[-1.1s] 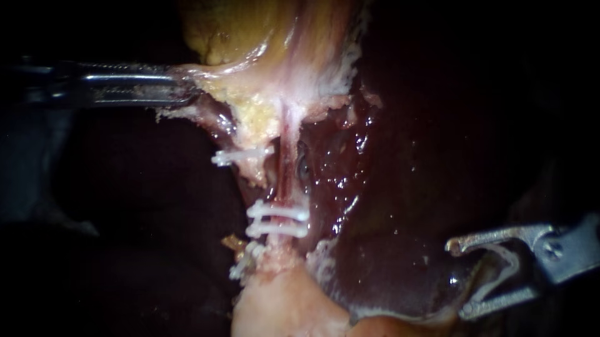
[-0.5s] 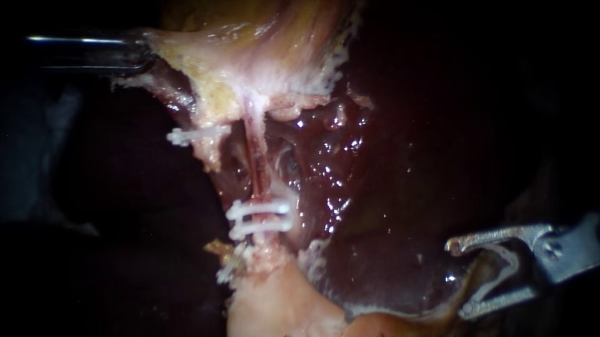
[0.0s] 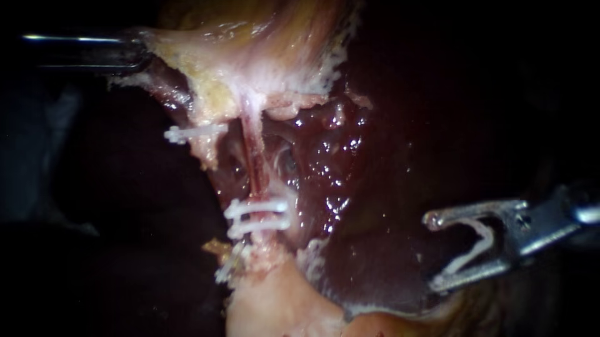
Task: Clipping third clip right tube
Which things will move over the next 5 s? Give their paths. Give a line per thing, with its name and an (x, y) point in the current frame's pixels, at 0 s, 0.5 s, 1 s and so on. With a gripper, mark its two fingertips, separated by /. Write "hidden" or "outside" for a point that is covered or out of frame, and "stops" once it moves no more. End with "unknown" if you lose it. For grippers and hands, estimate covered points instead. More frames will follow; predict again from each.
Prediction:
white surgical clip: (468, 246) (403, 206) (338, 166) (305, 147) (299, 144) (308, 145) (291, 150) (267, 153) (260, 160) (257, 160) (255, 154)
right gripper: (427, 219)/(434, 287) (368, 183)/(366, 243) (309, 147)/(299, 198) (278, 132)/(264, 177) (273, 132)/(258, 176) (279, 129)/(265, 173) (263, 135)/(246, 178) (238, 136)/(221, 180) (228, 144)/(213, 190) (217, 142)/(207, 191) (210, 146)/(206, 177)

